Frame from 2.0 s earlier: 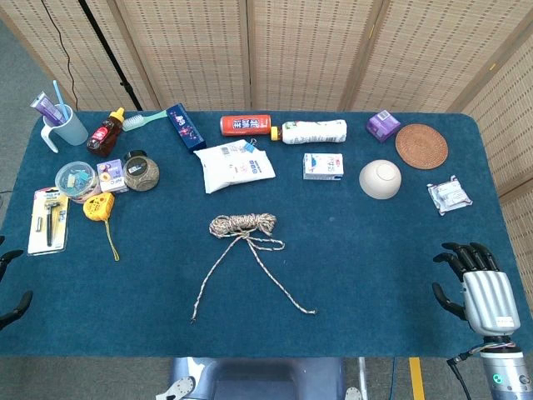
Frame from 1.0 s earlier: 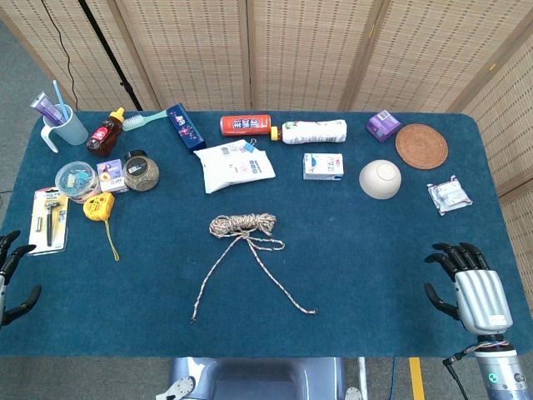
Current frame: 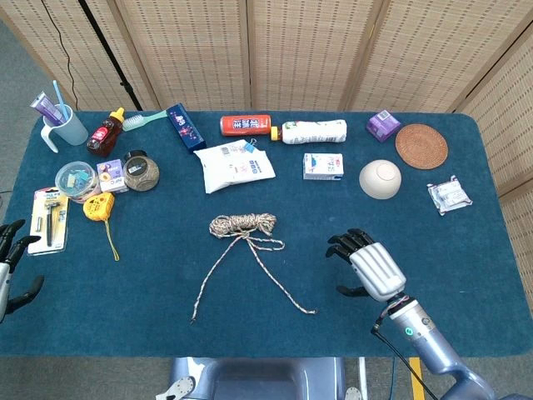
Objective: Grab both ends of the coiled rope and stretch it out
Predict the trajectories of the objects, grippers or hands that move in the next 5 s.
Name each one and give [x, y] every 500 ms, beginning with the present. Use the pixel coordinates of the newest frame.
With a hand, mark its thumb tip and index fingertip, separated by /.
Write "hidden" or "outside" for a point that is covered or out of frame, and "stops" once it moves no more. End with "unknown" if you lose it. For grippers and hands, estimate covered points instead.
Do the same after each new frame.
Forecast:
left robot hand: [42, 276]/[41, 238] [37, 272]/[36, 234] [29, 276]/[28, 238] [29, 278]/[26, 240] [29, 279]/[27, 242] [34, 277]/[33, 240] stops
right robot hand: [337, 288]/[326, 256] [313, 293]/[297, 262] [297, 302]/[278, 269] [287, 312]/[266, 276] [290, 310]/[270, 274] [301, 297]/[282, 259] [323, 271]/[306, 235] [333, 264]/[321, 234] [320, 268]/[315, 255] [318, 268]/[315, 259] [316, 269]/[314, 262]

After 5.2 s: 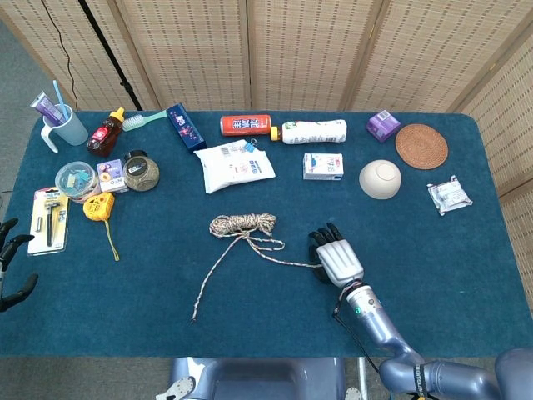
left robot hand: [36, 274]/[34, 237] [34, 274]/[33, 236] [32, 274]/[31, 236] [31, 274]/[29, 236] [30, 273]/[28, 236] [45, 274]/[47, 237] [84, 275]/[94, 246] [138, 279]/[153, 264] [172, 286]/[186, 277] [188, 286]/[200, 280] [200, 283]/[210, 279]

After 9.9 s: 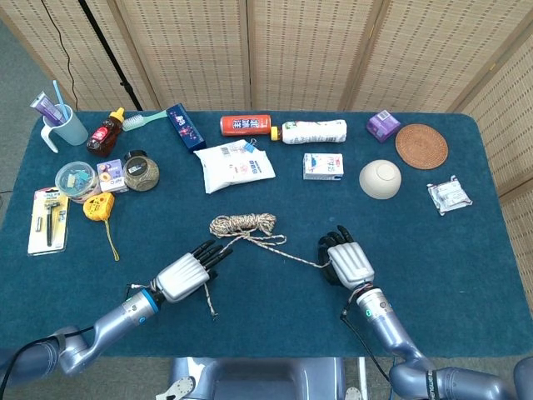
beige coiled rope: [248, 236] [247, 234] [247, 233] [257, 238] [261, 229] [241, 229] [228, 220] [217, 219] [219, 220] [224, 222] [228, 224]
left robot hand: [206, 280]/[210, 278] [199, 273]/[204, 271] [166, 252]/[170, 249] [116, 223]/[119, 219] [77, 213]/[79, 208] [42, 206]/[46, 201] [22, 201]/[26, 197] [26, 197]/[29, 193] [77, 196]/[81, 191] [146, 211]/[158, 193] [171, 227]/[191, 190]
right robot hand: [323, 268]/[321, 264] [324, 267]/[322, 262] [342, 252]/[340, 246] [372, 237]/[371, 231] [392, 233]/[391, 227] [404, 233]/[403, 227] [413, 233]/[412, 227] [412, 233]/[411, 227] [391, 231]/[390, 225] [356, 230]/[349, 215] [343, 233]/[333, 202]

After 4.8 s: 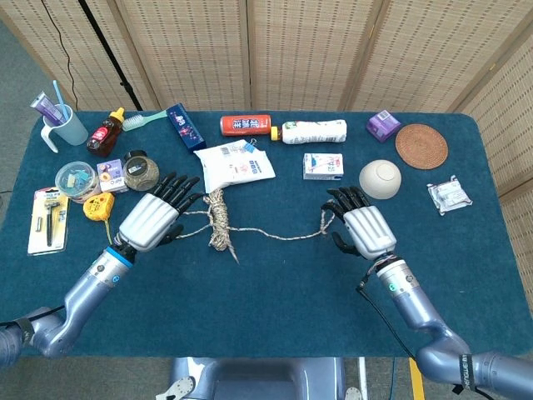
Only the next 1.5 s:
left robot hand: [182, 226]/[202, 194] [155, 229]/[173, 184] [89, 243]/[95, 194] [37, 277]/[35, 233]
right robot hand: [334, 233]/[321, 208] [358, 233]/[350, 193] [400, 240]/[397, 206] [435, 262]/[433, 233]

